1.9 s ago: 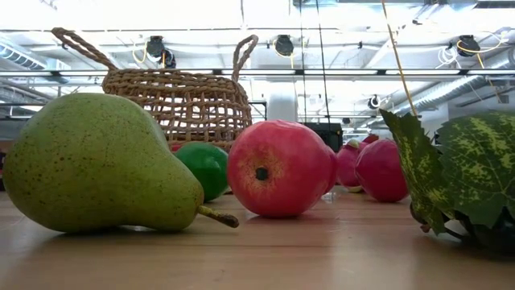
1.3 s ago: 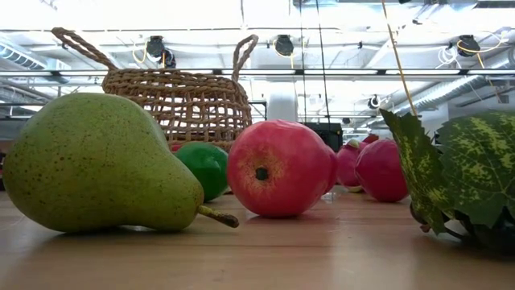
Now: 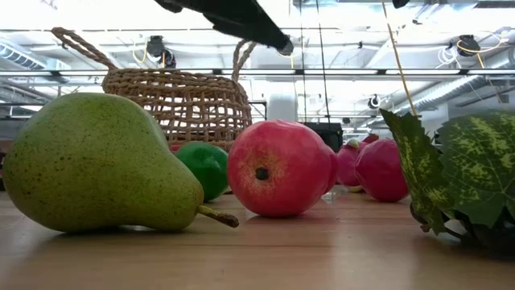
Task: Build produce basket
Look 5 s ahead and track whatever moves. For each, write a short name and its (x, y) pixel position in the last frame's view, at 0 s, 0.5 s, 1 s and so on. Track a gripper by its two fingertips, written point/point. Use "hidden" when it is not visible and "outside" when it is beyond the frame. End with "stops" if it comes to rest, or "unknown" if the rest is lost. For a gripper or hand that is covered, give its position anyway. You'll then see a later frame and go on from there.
red apple: (279, 168) (279, 168) (279, 168) (281, 168) (283, 168) (284, 168) (281, 168) (272, 169) (263, 169) stops
green pear: (102, 164) (102, 164) (102, 164) (100, 164) (94, 165) (92, 165) stops
robot's left gripper: (288, 42)/(258, 22) (279, 62)/(256, 20) (288, 113)/(265, 108) (285, 141)/(256, 150) (289, 158)/(261, 176) (289, 157)/(259, 177) (288, 131)/(262, 139) (267, 1)/outside (259, 14)/outside (263, 105)/(209, 77) (276, 153)/(240, 164)

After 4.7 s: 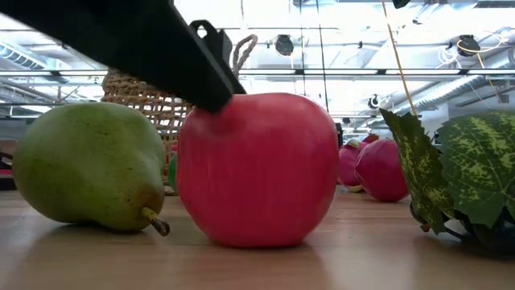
red apple: (257, 169) (261, 168) (255, 168) (243, 63) (237, 0) (240, 0) (242, 0) (243, 0) (243, 0) (249, 0) (262, 0)
robot's left gripper: (264, 129)/(226, 115) (283, 150)/(253, 160) (281, 147)/(242, 162) (266, 9)/outside outside outside outside outside outside outside outside

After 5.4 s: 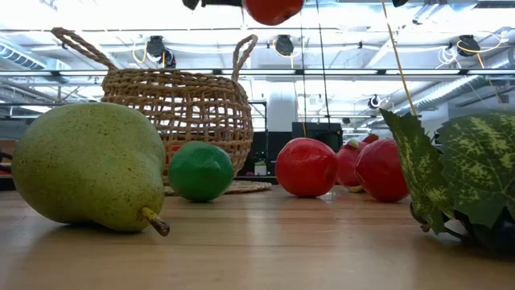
red apple: (273, 0) (279, 0) (277, 1) (249, 0) (211, 16) (197, 51) (197, 78) (197, 99) (198, 109) hidden hidden
robot's left gripper: (265, 5)/outside (273, 16)/outside (274, 14)/outside outside (204, 24)/(222, 7) (188, 53)/(208, 48) (192, 79)/(212, 77) (186, 96)/(207, 97) (188, 112)/(211, 111) (193, 110)/(217, 108) (194, 106)/(218, 103)

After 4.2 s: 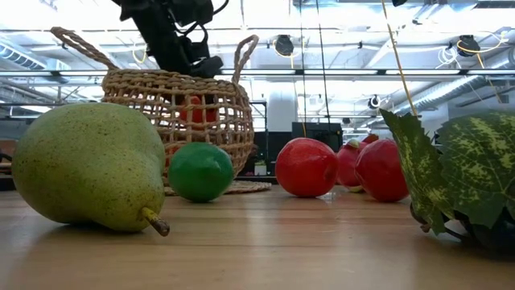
robot's left gripper: (190, 112)/(212, 111) (193, 110)/(217, 109) (194, 93)/(218, 86) (186, 39)/(203, 14) (180, 11)/outside (180, 5)/outside stops
robot's right gripper: outside outside outside outside (322, 14)/(320, 31) (286, 70)/(293, 85) (292, 94)/(303, 106) (301, 117)/(312, 123) (290, 120)/(311, 140) (291, 123)/(315, 146) (292, 152)/(317, 172)

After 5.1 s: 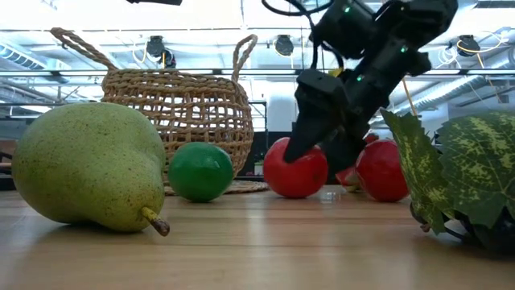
red pomegranate: (295, 168) (286, 162) (282, 128) (278, 82) (274, 37) (271, 0) hidden hidden hidden hidden (269, 0)
robot's left gripper: (182, 2)/outside (182, 2)/outside (182, 2)/outside outside outside outside outside outside outside outside outside
robot's right gripper: (285, 156)/(310, 178) (280, 153)/(300, 173) (278, 117)/(293, 142) (286, 36)/(283, 70) outside outside outside stops

